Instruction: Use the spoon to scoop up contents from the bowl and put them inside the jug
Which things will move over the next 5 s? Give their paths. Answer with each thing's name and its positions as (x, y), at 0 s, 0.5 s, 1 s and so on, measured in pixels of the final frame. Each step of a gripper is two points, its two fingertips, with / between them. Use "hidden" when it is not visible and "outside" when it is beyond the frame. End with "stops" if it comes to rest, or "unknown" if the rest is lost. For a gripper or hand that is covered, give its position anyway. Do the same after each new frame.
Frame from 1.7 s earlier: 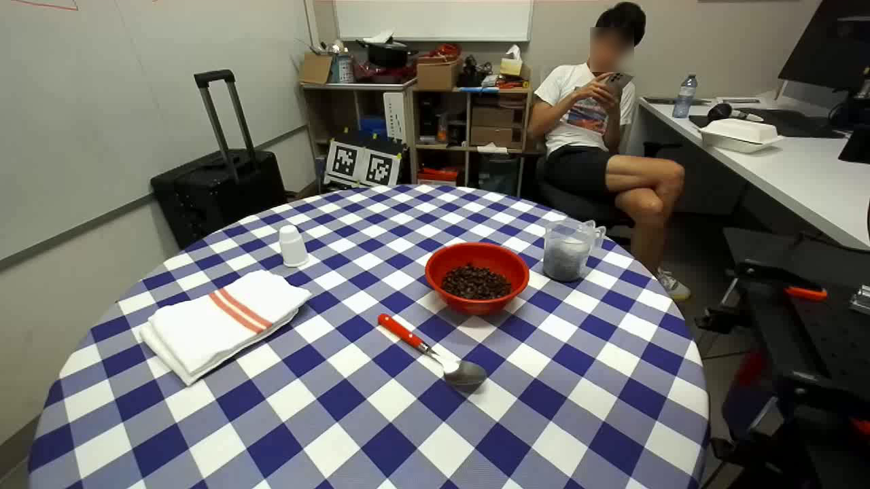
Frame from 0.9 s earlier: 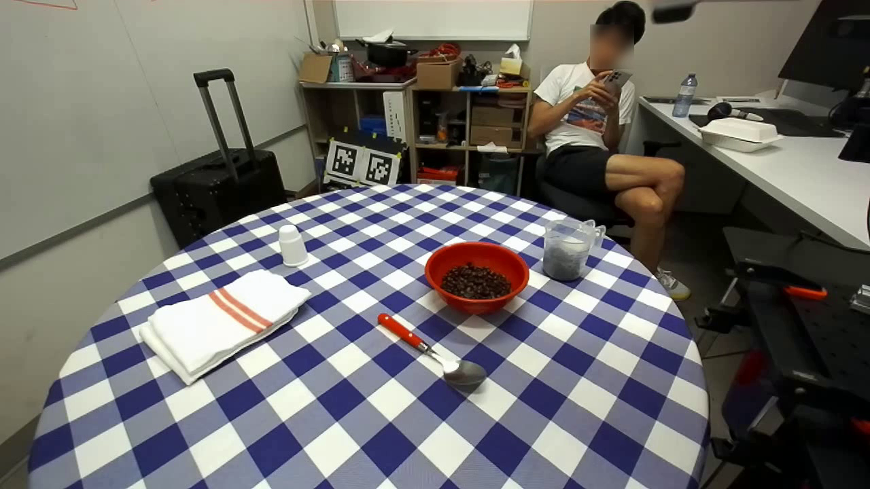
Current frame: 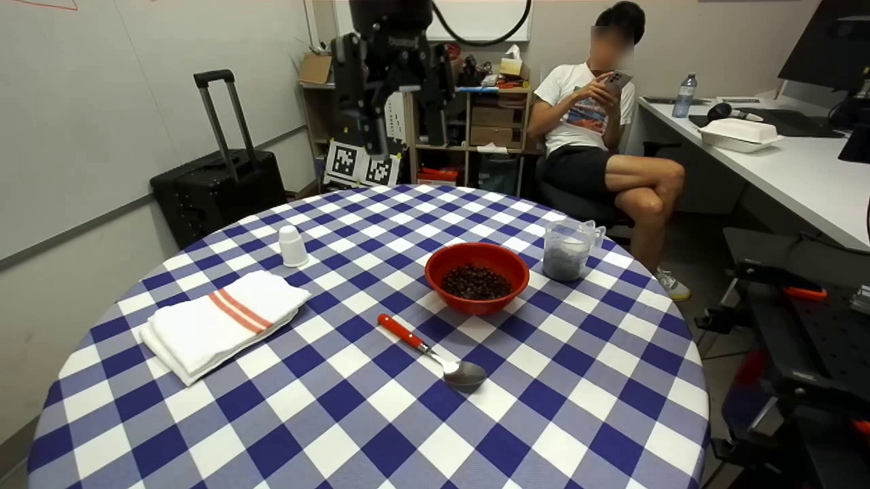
gripper: (437, 146)/(385, 161) (405, 222)/(346, 250) (409, 249)/(358, 276) (405, 252)/(356, 275) (402, 271)/(355, 296) (402, 288)/(356, 316) (405, 304)/(359, 333) (400, 312)/(368, 334) (385, 321)/(375, 327) (386, 320)/(376, 326) (388, 306)/(378, 312)

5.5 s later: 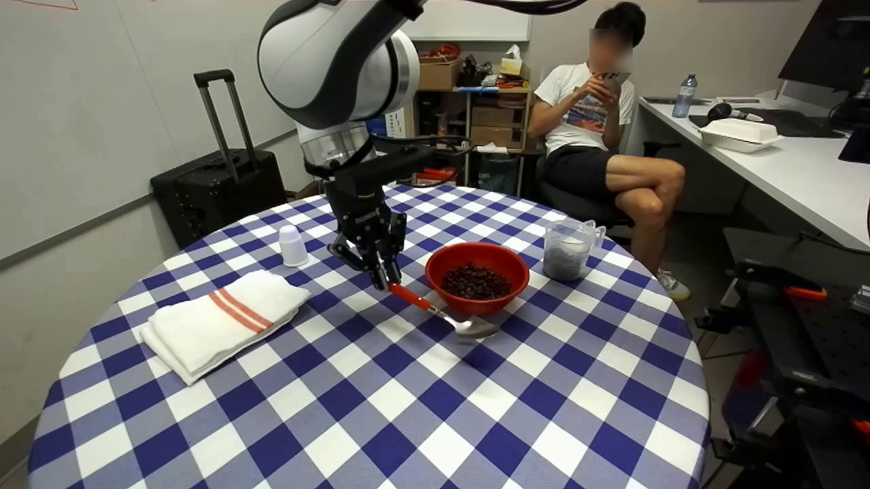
red-handled spoon: (444, 312) (437, 279) (426, 250) (435, 241) (451, 246) (473, 249) (489, 240) (496, 235) (488, 231) (476, 233) (464, 235)
gripper: (397, 284)/(388, 290) (391, 254)/(382, 260) (384, 220)/(376, 224) (400, 201)/(392, 205) (422, 201)/(413, 204) (449, 197)/(439, 200) (469, 182)/(459, 185) (476, 179)/(466, 182) (464, 174)/(454, 179) (451, 170)/(442, 175) (440, 182)/(431, 187)

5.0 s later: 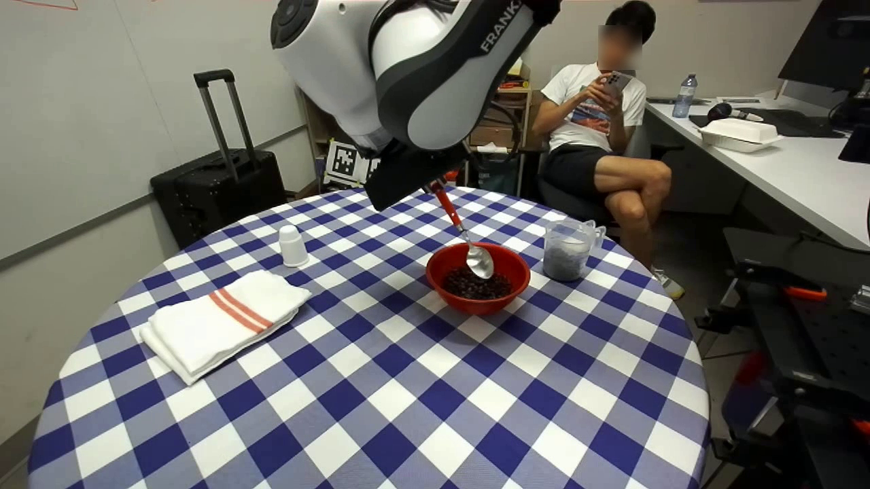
red-handled spoon: (464, 235) (454, 247) (454, 251) (456, 255) (452, 255) (454, 253) (458, 253) (458, 252) (461, 249) (456, 245) (454, 243)
red bowl: (477, 277) (477, 276) (474, 274) (467, 272) (460, 272) stops
gripper: (440, 182)/(431, 187) (427, 198)/(418, 203) (432, 204)/(423, 209) (443, 214)/(435, 218) (444, 218)/(435, 221) (444, 215)/(435, 218) (451, 209)/(442, 212) (452, 209)/(443, 211) (458, 206)/(449, 208) (457, 203)/(448, 204) (453, 200)/(443, 201)

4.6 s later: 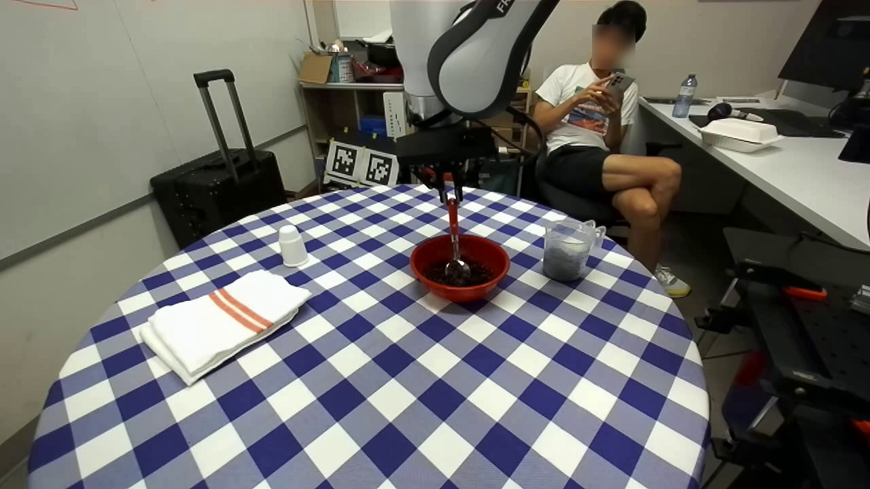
red-handled spoon: (455, 244) (454, 243) (458, 238) (466, 225) (483, 218) (505, 214) (533, 209) (560, 204) (579, 200) (576, 191) (571, 189)
gripper: (456, 201)/(447, 202) (453, 201)/(444, 202) (452, 200)/(442, 201) (447, 185)/(438, 187) (457, 181)/(448, 184) (472, 181)/(463, 184) (497, 174)/(488, 177) (530, 171)/(521, 174) (548, 167)/(539, 170) (549, 159)/(540, 161) (545, 153)/(536, 155)

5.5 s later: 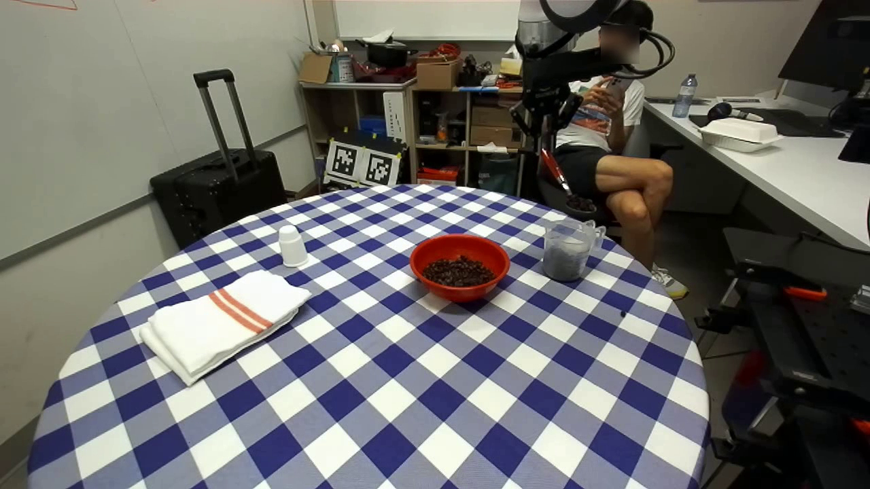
red-handled spoon: (567, 186) (564, 191) (561, 196) (560, 199) (564, 198) (567, 195) (567, 192) (568, 190) (573, 187) (579, 181) (582, 175)
gripper: (547, 150)/(538, 152) (542, 155)/(533, 157) (542, 161)/(533, 163) (547, 157)/(538, 160) (552, 154)/(543, 157) (555, 150)/(546, 153) (555, 143)/(545, 147) (554, 138)/(545, 142) (559, 136)/(549, 140) (563, 128)/(554, 133) (566, 121)/(556, 125)

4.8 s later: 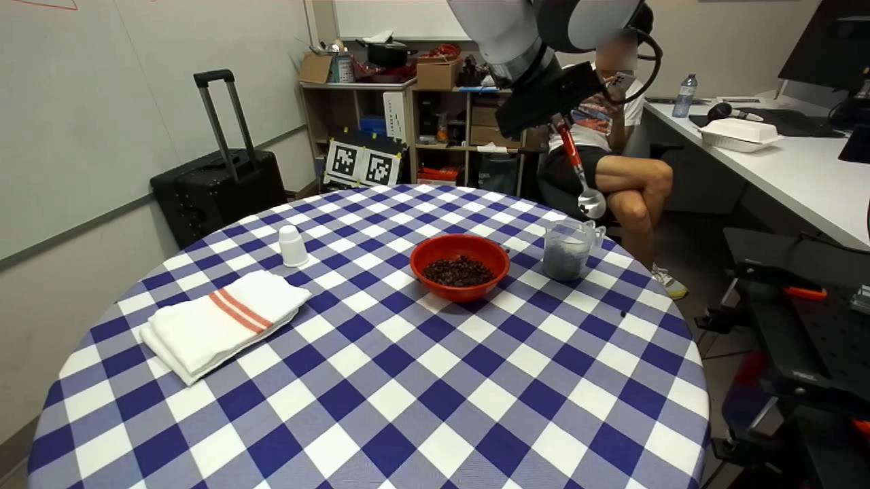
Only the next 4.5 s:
red-handled spoon: (580, 177) (583, 173) (579, 170) (557, 180) (530, 175) (516, 172) (484, 212) (452, 252) (436, 286) (423, 318)
gripper: (566, 123)/(556, 128) (563, 119)/(553, 125) (556, 114)/(547, 120) (531, 130)/(521, 136) (498, 128)/(488, 132) (466, 123)/(457, 128) (418, 150)/(408, 156) (374, 208)/(365, 217) (370, 252)/(361, 260) (363, 282)/(354, 290)

